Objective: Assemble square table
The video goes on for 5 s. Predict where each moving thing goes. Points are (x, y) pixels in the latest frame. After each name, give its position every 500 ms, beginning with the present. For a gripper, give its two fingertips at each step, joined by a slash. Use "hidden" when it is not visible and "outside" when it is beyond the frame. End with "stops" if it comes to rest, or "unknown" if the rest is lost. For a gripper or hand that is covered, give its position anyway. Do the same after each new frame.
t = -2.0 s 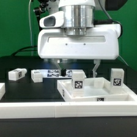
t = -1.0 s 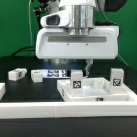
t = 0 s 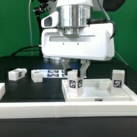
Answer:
white square tabletop: (94, 91) (97, 92) (98, 92) (98, 92) (98, 92) (98, 92) (98, 92) (98, 92) (96, 92) (93, 92) (92, 92)
white table leg: (75, 83) (79, 84) (79, 84) (79, 84) (79, 84) (79, 84) (79, 84) (78, 84) (75, 84) (72, 83) (70, 83)
white table leg: (118, 83) (121, 83) (121, 84) (121, 84) (121, 84) (121, 84) (121, 84) (120, 84) (118, 84) (115, 85) (114, 85)
gripper: (70, 75)/(79, 77) (75, 75)/(80, 77) (77, 75)/(79, 77) (76, 75)/(80, 78) (72, 74)/(87, 78) (69, 75)/(91, 77) (67, 76)/(92, 77) (68, 77)/(89, 77) (73, 76)/(84, 77) (67, 75)/(77, 77) (62, 75)/(80, 77)

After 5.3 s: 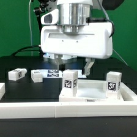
gripper: (64, 71)/(84, 74) (71, 68)/(89, 71) (72, 68)/(89, 71) (75, 68)/(88, 72) (82, 69)/(88, 73) (88, 71)/(89, 76) (89, 74)/(91, 79) (89, 77)/(91, 82) (88, 81)/(90, 87) (87, 84)/(89, 88) (88, 85)/(88, 86)

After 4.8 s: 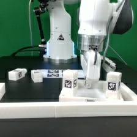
white square tabletop: (92, 92) (95, 93) (97, 93) (90, 92) (87, 91) (84, 90) (82, 89) (81, 87) (83, 86) (83, 83) (80, 82)
white table leg: (70, 83) (73, 84) (77, 85) (75, 86) (79, 85) (84, 85) (92, 83) (99, 81) (105, 78) (106, 75) (106, 72)
white table leg: (113, 85) (117, 85) (120, 85) (116, 83) (115, 81) (113, 78) (109, 75) (105, 72) (101, 69) (93, 67) (83, 64)
gripper: (88, 85)/(88, 86) (88, 85)/(88, 86) (88, 85)/(88, 86) (77, 85)/(78, 86) (72, 85)/(73, 86) (66, 84)/(67, 85) (60, 84)/(61, 84) (58, 84)/(60, 84) (59, 84)/(61, 84) (57, 84)/(59, 84) (62, 84)/(63, 84)

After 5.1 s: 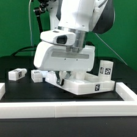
white square tabletop: (80, 81) (74, 80) (75, 82) (71, 82) (75, 84) (73, 85) (90, 89) (94, 93) stops
white table leg: (106, 71) (99, 69) (101, 70) (95, 69) (93, 68) (85, 68) (101, 71) (106, 75) stops
white table leg: (81, 64) (70, 63) (71, 64) (66, 64) (61, 67) (50, 67) (66, 70) (71, 73) (71, 73) stops
gripper: (61, 84)/(63, 84) (63, 84)/(64, 84) (65, 86)/(66, 86) (63, 86)/(64, 86) (77, 89)/(77, 89) (77, 90)/(77, 90) (92, 93)/(91, 92) (98, 98)/(98, 98) (98, 101)/(95, 94) (76, 79)/(76, 73) (60, 66)/(64, 62)

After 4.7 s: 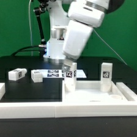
gripper: (68, 71)/(69, 66) (58, 66)/(66, 63) (46, 64)/(60, 63) (35, 63)/(54, 64) (27, 61)/(47, 61) (25, 64)/(45, 62) (24, 64)/(45, 62) (31, 68)/(50, 65) (31, 69)/(50, 67) (29, 70)/(48, 68) (26, 72)/(45, 71)

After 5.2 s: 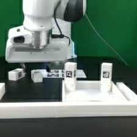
white table leg: (37, 76) (37, 76) (37, 76) (37, 76) (37, 76) (37, 76) (37, 76) (37, 76) (36, 75) (34, 72) (31, 69)
gripper: (27, 72)/(46, 71) (27, 73)/(45, 71) (26, 74)/(44, 73) (27, 75)/(45, 74) (27, 75)/(45, 74) (27, 75)/(45, 74) (27, 77)/(45, 76) (31, 77)/(40, 76) (31, 77)/(39, 76) (29, 70)/(37, 70) (23, 70)/(32, 70)

